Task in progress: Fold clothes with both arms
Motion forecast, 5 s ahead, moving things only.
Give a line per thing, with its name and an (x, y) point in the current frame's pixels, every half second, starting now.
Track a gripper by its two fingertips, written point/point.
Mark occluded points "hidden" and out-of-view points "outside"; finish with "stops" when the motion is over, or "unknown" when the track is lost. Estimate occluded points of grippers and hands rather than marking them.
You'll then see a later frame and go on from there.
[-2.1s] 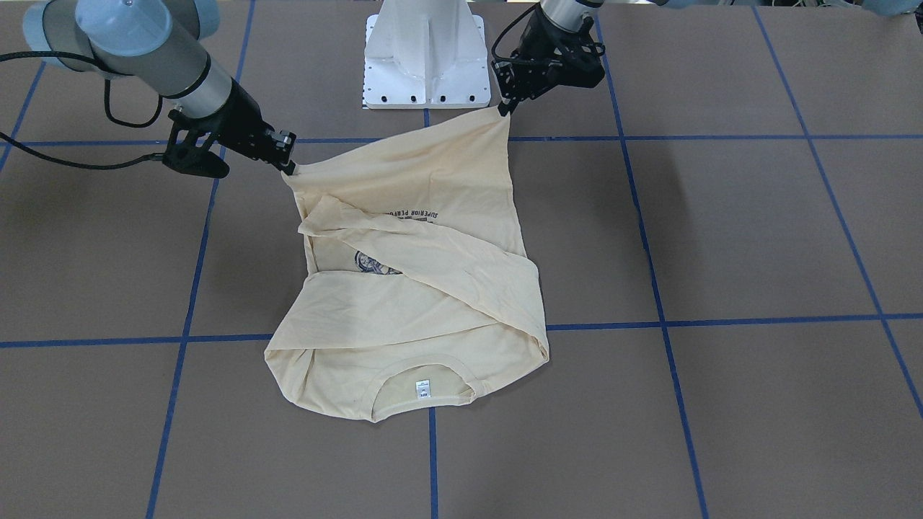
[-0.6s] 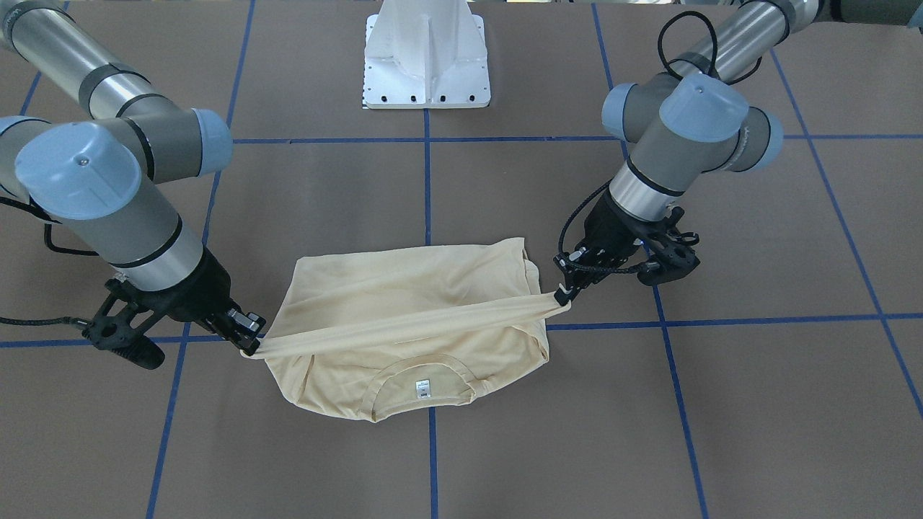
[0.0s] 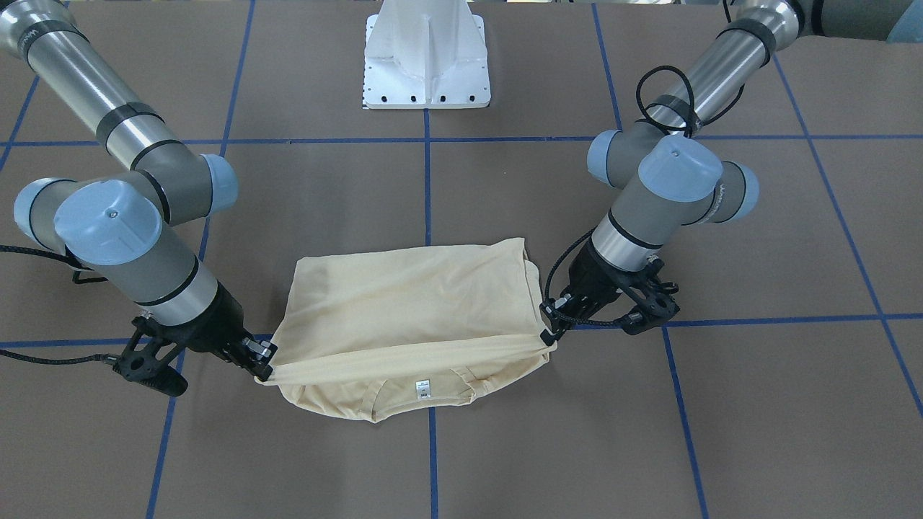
robot's left gripper: (547, 341)/(546, 341) (548, 363)/(547, 363) (546, 376)/(545, 376) (543, 375)/(542, 376) (559, 367)/(533, 377) (594, 331)/(557, 341) (603, 309)/(566, 317) stops
robot's right gripper: (266, 375)/(265, 375) (264, 384)/(263, 384) (267, 394)/(266, 393) (277, 389)/(277, 388) (286, 391)/(266, 385) (284, 371)/(237, 360) (296, 298)/(253, 290) (327, 266)/(286, 259) (329, 259)/(294, 253) (315, 253)/(310, 252) (312, 251)/(312, 251)

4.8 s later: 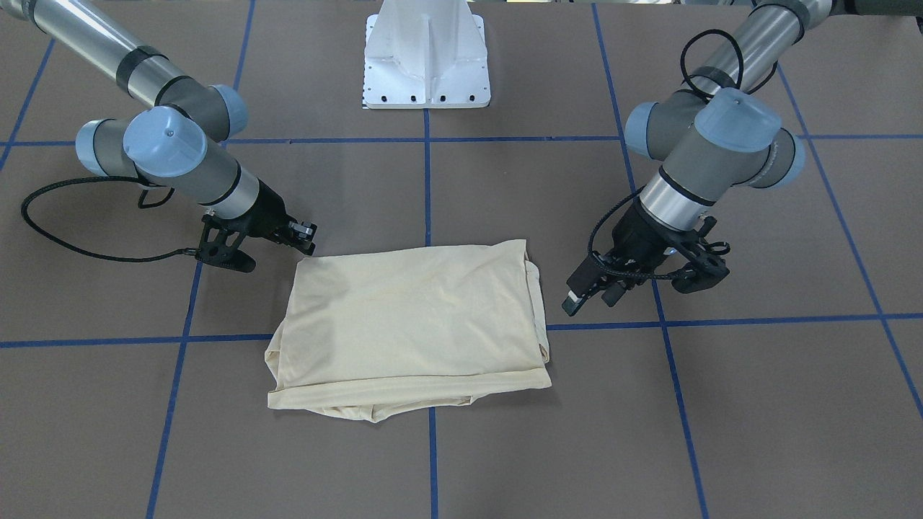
cream T-shirt: (411, 327) (411, 327) (411, 327) (411, 327) (411, 325) (410, 322) (410, 308) (413, 254) (418, 229) (424, 204) (425, 195)
robot's left gripper: (605, 305)/(568, 312) (604, 305)/(567, 312) (604, 305)/(567, 312) (604, 305)/(567, 313) (605, 306)/(568, 314) (605, 306)/(569, 314) (605, 306)/(569, 314) (605, 305)/(568, 313) (605, 305)/(568, 312) (598, 300)/(561, 306) (564, 263)/(528, 268)
robot's right gripper: (311, 251)/(311, 251) (313, 251)/(312, 251) (314, 264)/(288, 258) (320, 272)/(279, 261) (322, 274)/(291, 266) (310, 267)/(309, 266) (326, 234)/(325, 234) (382, 140)/(381, 140) (410, 89)/(409, 88) (421, 88)/(402, 84) (414, 135)/(374, 129)

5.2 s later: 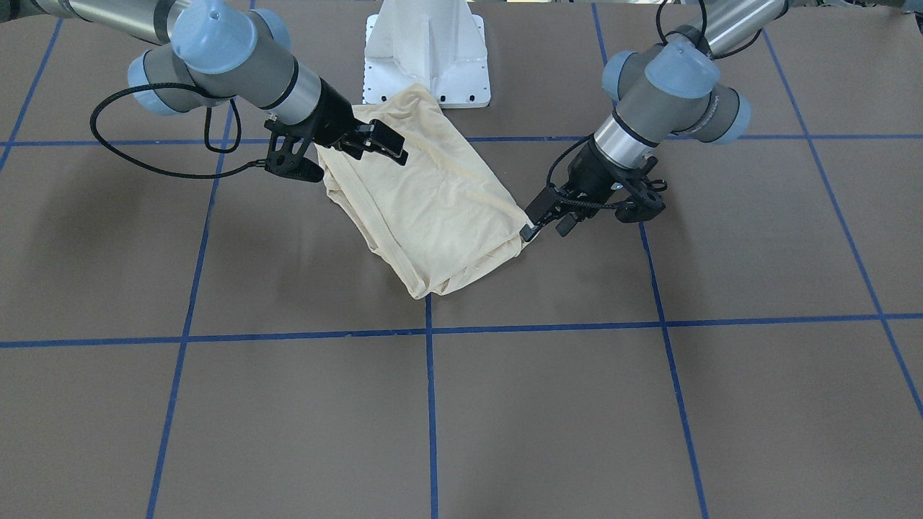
cream T-shirt: (425, 195) (425, 195) (425, 195) (425, 195) (430, 200) (436, 205) (444, 220) (456, 247) (464, 261) (469, 266) (473, 271)
robot's left gripper: (557, 237)/(524, 241) (551, 223)/(518, 229) (534, 215)/(500, 223) (535, 220)/(503, 228) (531, 226)/(509, 232) (529, 241)/(528, 242) (539, 273)/(539, 273) (541, 329)/(540, 329) (553, 365)/(552, 365) (567, 373)/(556, 379) (598, 315)/(563, 324)
robot's right gripper: (405, 160)/(364, 156) (397, 179)/(356, 175) (394, 183)/(353, 178) (393, 183)/(352, 179) (392, 183)/(351, 179) (390, 185)/(349, 180) (386, 189)/(345, 183) (378, 192)/(338, 186) (375, 195)/(335, 189) (378, 198)/(338, 192) (388, 202)/(348, 197)

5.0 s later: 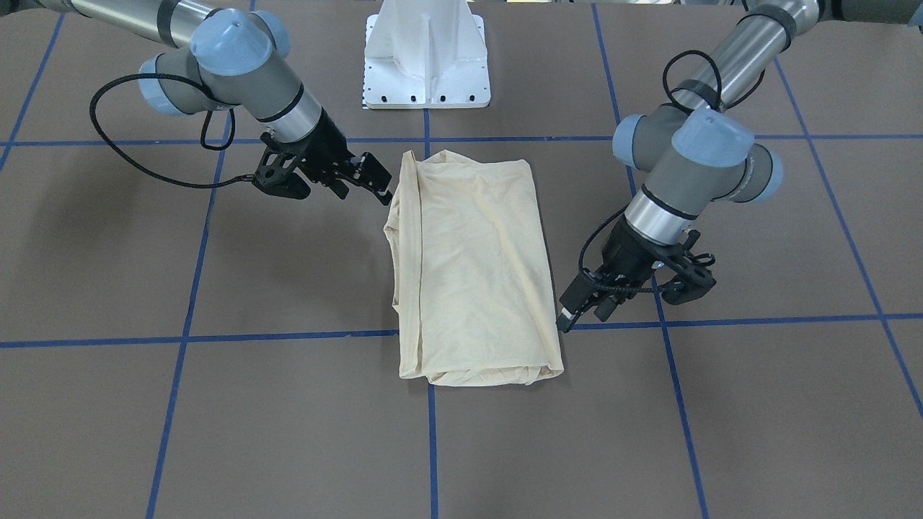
robot's left gripper: (596, 322)/(561, 332) (583, 229)/(555, 234) (544, 182)/(519, 190) (538, 173)/(514, 182) (523, 178)/(515, 181) (525, 176)/(514, 181) (526, 173)/(511, 179) (521, 169)/(506, 175) (511, 171)/(507, 172) stops
robot's right gripper: (388, 202)/(348, 197) (391, 200)/(351, 195) (394, 197)/(353, 193) (394, 197)/(353, 193) (392, 197)/(351, 193) (392, 197)/(351, 193) (391, 198)/(350, 194) (391, 198)/(350, 194) (393, 196)/(352, 192) (410, 192)/(368, 186) (430, 173)/(389, 166)

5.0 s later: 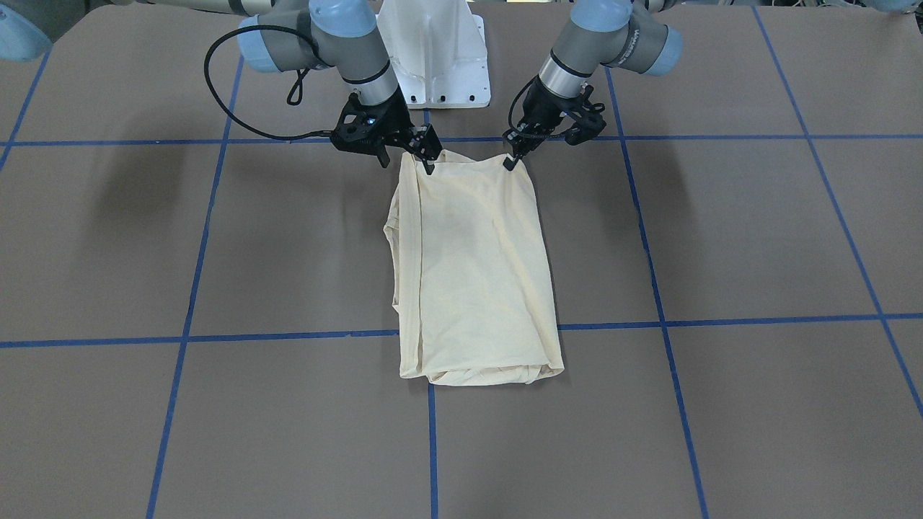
cream T-shirt: (473, 271) (473, 271) (473, 271) (473, 271) (473, 271) (473, 271) (473, 271) (473, 271) (469, 261) (464, 248) (460, 236)
robot's left gripper: (508, 169)/(507, 169) (508, 169)/(507, 169) (508, 169)/(507, 169) (509, 169)/(508, 169) (509, 169)/(508, 169) (509, 169)/(508, 169) (509, 169)/(508, 169) (508, 169)/(508, 169) (508, 168)/(507, 168) (502, 159)/(501, 159) (485, 129)/(484, 130)
robot's right gripper: (429, 174)/(388, 168) (430, 171)/(390, 164) (433, 175)/(393, 169) (443, 184)/(409, 178) (438, 186)/(407, 180) (427, 184)/(408, 180) (427, 184)/(408, 180) (422, 184)/(412, 182) (418, 184)/(416, 183) (405, 169)/(403, 169) (399, 152)/(396, 151)

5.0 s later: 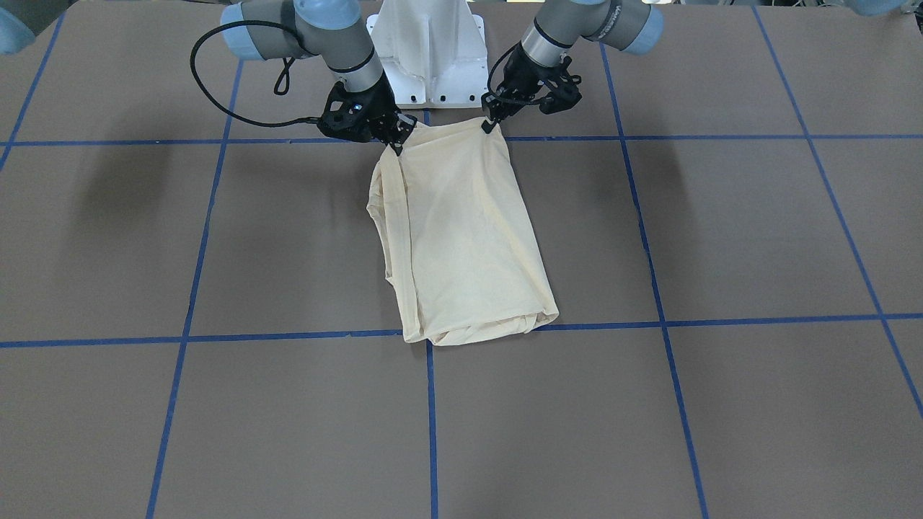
cream T-shirt: (460, 236) (461, 233) (462, 230) (468, 244) (473, 258) (477, 269) stops
robot's left gripper: (486, 132)/(485, 132) (473, 111)/(472, 111) (480, 127)/(480, 127) (504, 155)/(503, 155) (518, 203)/(517, 203) (536, 257)/(535, 258) (547, 272)/(546, 272) (551, 277)/(545, 280) (592, 269)/(563, 286) (608, 254)/(577, 269) (630, 245)/(598, 257)
robot's right gripper: (398, 154)/(396, 153) (401, 147)/(399, 147) (395, 170)/(393, 170) (415, 203)/(412, 203) (441, 243)/(439, 243) (445, 280)/(443, 280) (434, 291)/(432, 291) (435, 296)/(430, 295) (466, 287)/(422, 280) (486, 246)/(447, 242) (476, 235)/(462, 236)

